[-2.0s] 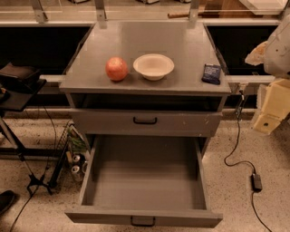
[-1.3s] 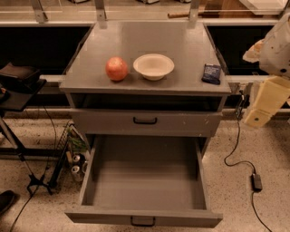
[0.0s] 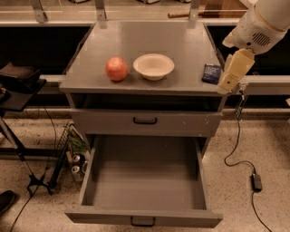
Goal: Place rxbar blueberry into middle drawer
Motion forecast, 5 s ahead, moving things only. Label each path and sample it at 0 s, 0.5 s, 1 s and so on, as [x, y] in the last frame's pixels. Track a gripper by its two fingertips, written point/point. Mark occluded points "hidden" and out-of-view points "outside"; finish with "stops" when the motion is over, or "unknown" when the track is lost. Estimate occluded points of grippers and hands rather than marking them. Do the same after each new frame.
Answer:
robot gripper with yellow fingers: [221, 93]/[223, 44] [216, 92]/[222, 47] [207, 90]/[219, 51] [199, 85]/[221, 55] [192, 82]/[222, 58] [190, 82]/[222, 59] [184, 83]/[220, 63] [180, 82]/[222, 67] [176, 80]/[224, 72] [178, 76]/[227, 70] [179, 72]/[230, 68]

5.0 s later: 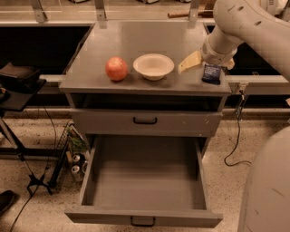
robot gripper with yellow fingers: [179, 72]/[230, 68] [181, 72]/[232, 69] [185, 73]/[234, 70] [188, 75]/[234, 72] [190, 74]/[231, 72] [191, 73]/[229, 71] [188, 68]/[229, 65] [192, 68]/[227, 66] [193, 69]/[225, 68] [193, 71]/[225, 70] [192, 72]/[226, 72]

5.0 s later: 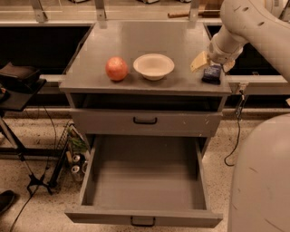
dark blue rxbar snack bar: [212, 74] [212, 74] [209, 74] [206, 74] [204, 73] [209, 70] [214, 68] [217, 78] [207, 100] [194, 121] [175, 143]
robot gripper with yellow fingers: [192, 72]/[226, 72] [190, 75]/[224, 74] [193, 77]/[219, 74] [196, 76]/[214, 72] [194, 75]/[212, 71] [199, 73]/[216, 68] [203, 71]/[221, 66] [208, 82]/[223, 75] [200, 105]/[213, 96] [188, 128]/[199, 118] [169, 151]/[179, 140]

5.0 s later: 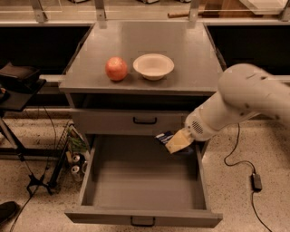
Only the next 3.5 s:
dark blue rxbar snack bar: [175, 143] [166, 153] [157, 164] [155, 169] [154, 174] [156, 177] [157, 179] [159, 179]
robot gripper with yellow fingers: [169, 151]/[179, 140] [160, 160]/[169, 151] [152, 169]/[160, 161] [151, 173]/[159, 167] [150, 177]/[158, 172] [150, 179]/[161, 174] [151, 181]/[164, 176] [153, 181]/[166, 177]

